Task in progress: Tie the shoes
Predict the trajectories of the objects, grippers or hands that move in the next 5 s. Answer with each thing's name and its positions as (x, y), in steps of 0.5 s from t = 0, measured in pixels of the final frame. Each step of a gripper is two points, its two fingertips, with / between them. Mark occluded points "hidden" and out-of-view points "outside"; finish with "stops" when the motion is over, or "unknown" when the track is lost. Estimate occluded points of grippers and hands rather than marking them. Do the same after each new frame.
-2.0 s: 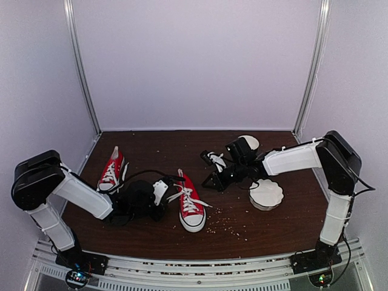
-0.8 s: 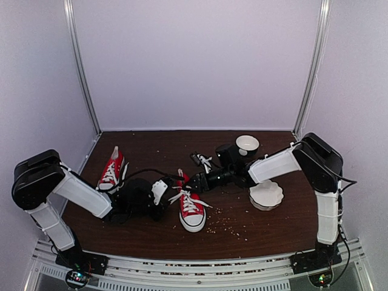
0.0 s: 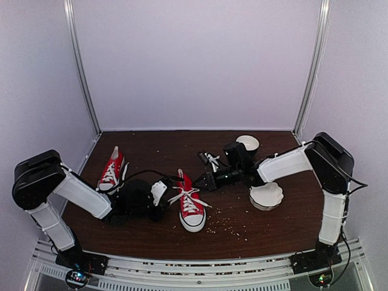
left gripper: (170, 202)/(169, 201) (167, 201)/(167, 200) (167, 199)/(166, 198) (167, 196)/(166, 195) (166, 194)/(166, 193) (167, 195)/(166, 194) (168, 196)/(167, 195) (168, 196)/(167, 195) (167, 196)/(167, 195) (170, 200)/(168, 198) (180, 198)/(183, 191)
right gripper: (192, 185)/(195, 187) (200, 190)/(202, 192) (202, 194)/(205, 196) (204, 198)/(207, 200) (206, 201)/(210, 204) (198, 190)/(201, 192) (192, 189)/(196, 191) (191, 193)/(196, 195) (195, 192)/(198, 194) (200, 188)/(201, 190) (202, 186)/(203, 188)

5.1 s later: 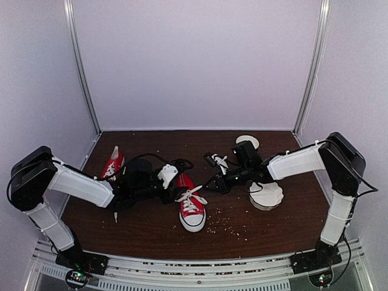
left gripper: (183, 196)/(189, 188) (187, 198)/(193, 190) stops
right gripper: (202, 186)/(204, 188) (205, 186)/(206, 187) (207, 183)/(209, 184) (211, 182)/(213, 184) (207, 187)/(209, 189) (197, 194)/(199, 196) (187, 201)/(188, 203) (186, 204)/(188, 207) (185, 207)/(188, 210) stops

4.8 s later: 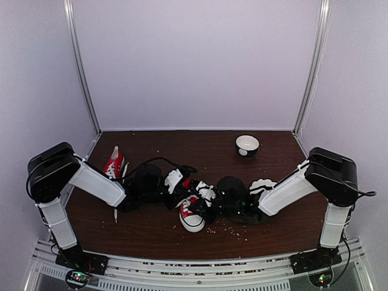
left gripper: (189, 195)/(190, 193) (189, 195)/(190, 193) (189, 195)/(190, 193) (189, 195)/(190, 193) (189, 195)/(190, 193) (189, 195)/(190, 193) (189, 195)/(190, 193) (189, 195)/(190, 193) (189, 195)/(190, 193) (187, 194)/(191, 191) (180, 199)/(188, 192)
right gripper: (187, 207)/(190, 210) (187, 207)/(189, 210) (186, 207)/(189, 210) (186, 206)/(189, 209) (185, 205)/(188, 208) (187, 205)/(190, 208) (191, 204)/(193, 207) (198, 206)/(201, 209) (204, 213)/(207, 216) (203, 205)/(206, 208) (198, 191)/(201, 194)

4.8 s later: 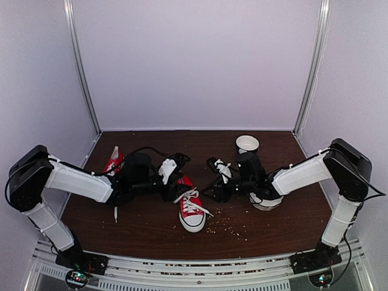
left gripper: (185, 194)/(192, 187) (175, 205)/(183, 197) (180, 201)/(188, 193) (179, 197)/(185, 190) (174, 199)/(180, 193) (174, 205)/(181, 198) (175, 208)/(181, 204) (176, 210)/(181, 207) (176, 208)/(182, 203) (177, 205)/(184, 200) (179, 199)/(183, 196)
right gripper: (201, 192)/(204, 195) (194, 191)/(197, 194) (192, 191)/(196, 193) (186, 179)/(190, 181) (181, 183)/(185, 187) (184, 183)/(187, 185) (194, 176)/(197, 179) (200, 169)/(204, 173) (192, 163)/(196, 168) (198, 173)/(201, 176) (194, 185)/(196, 187)

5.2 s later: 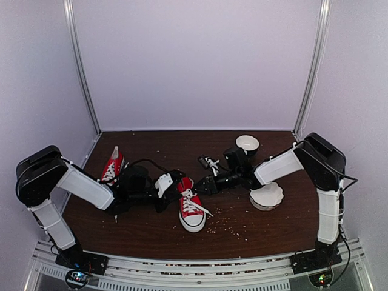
left gripper: (180, 198)/(182, 195) (179, 196)/(180, 195) (174, 195)/(174, 193) (169, 195)/(170, 193) (169, 195)/(169, 193) (169, 195)/(169, 193) (169, 198)/(168, 196) (172, 201)/(171, 197) (175, 202)/(174, 198) (177, 203)/(177, 198) (177, 202)/(178, 199)
right gripper: (192, 189)/(195, 192) (195, 195)/(197, 197) (202, 200)/(204, 203) (206, 207)/(209, 209) (208, 208)/(210, 211) (209, 210)/(212, 212) (211, 212)/(215, 215) (209, 208)/(215, 210) (206, 201)/(213, 204) (203, 197)/(210, 200) (201, 198)/(207, 200)

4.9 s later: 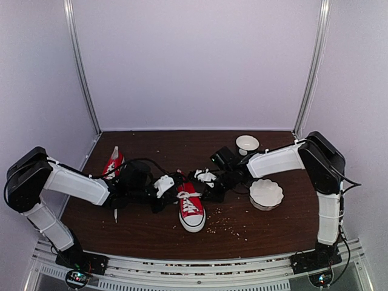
left gripper: (178, 202)/(179, 198) (174, 201)/(175, 199) (170, 199)/(171, 197) (166, 197)/(167, 196) (165, 196)/(166, 195) (164, 197)/(164, 196) (165, 202)/(164, 200) (169, 208)/(164, 204) (170, 200)/(164, 196) (172, 195)/(168, 190) (175, 198)/(172, 193)
right gripper: (200, 198)/(207, 200) (203, 199)/(208, 201) (207, 200)/(209, 202) (209, 200)/(210, 202) (207, 200)/(208, 203) (210, 202)/(212, 204) (213, 204)/(216, 207) (213, 206)/(219, 210) (200, 199)/(206, 203) (196, 197)/(199, 201) (196, 196)/(199, 199)

